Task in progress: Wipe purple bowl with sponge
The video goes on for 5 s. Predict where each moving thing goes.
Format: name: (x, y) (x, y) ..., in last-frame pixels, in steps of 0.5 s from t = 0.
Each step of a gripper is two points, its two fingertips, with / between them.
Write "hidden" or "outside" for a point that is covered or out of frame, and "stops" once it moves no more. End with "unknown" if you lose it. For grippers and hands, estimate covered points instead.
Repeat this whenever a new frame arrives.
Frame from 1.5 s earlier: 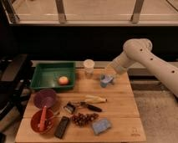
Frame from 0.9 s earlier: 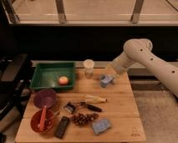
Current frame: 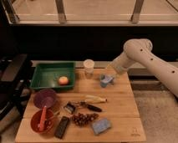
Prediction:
robot's right gripper: (115, 82)/(106, 70) (115, 82)/(106, 70) (116, 82)/(106, 70) (114, 93)/(103, 81) (110, 107)/(100, 95) (107, 116)/(97, 102) (108, 116)/(98, 102) (111, 124)/(102, 110) (114, 128)/(106, 114) (114, 131)/(107, 117) (112, 128)/(108, 120)

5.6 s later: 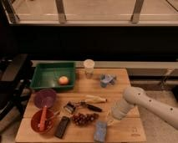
blue sponge: (101, 132) (103, 124) (100, 115) (96, 107) (91, 98) (78, 92) (63, 88) (56, 87) (52, 86) (49, 89) (46, 93)
robot's right gripper: (108, 123)/(107, 122) (110, 117)/(109, 116) (107, 100)/(107, 99) (96, 89)/(96, 88) (97, 89)/(96, 88) (86, 84)/(86, 83) (67, 78)/(66, 77) (64, 78)/(63, 77) (59, 77)/(58, 76) (50, 78)/(49, 77) (47, 82)/(46, 81)

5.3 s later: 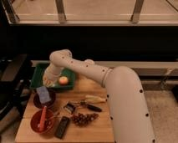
blue sponge: (44, 95) (46, 95) (46, 91) (42, 93) (50, 93) (54, 92) (49, 94) (49, 97) (53, 99) (51, 97) (49, 96)
purple bowl: (45, 99) (45, 99) (45, 99) (46, 99) (49, 99) (51, 99) (51, 98) (52, 99) (53, 100) stops
robot's right gripper: (47, 85)/(46, 84) (51, 85)/(50, 84) (49, 81)/(49, 80) (43, 84)/(43, 83) (53, 87)/(53, 87) (58, 83)/(57, 82) (49, 83)/(48, 82) (52, 88)/(52, 87) (59, 90)/(59, 89) (53, 81)/(53, 81) (52, 84)/(51, 83)

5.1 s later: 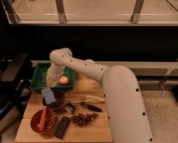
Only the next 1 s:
blue sponge: (48, 96) (52, 93) (55, 91)
robot's right gripper: (51, 86)/(50, 85) (54, 90)/(53, 89) (57, 82)/(57, 81)

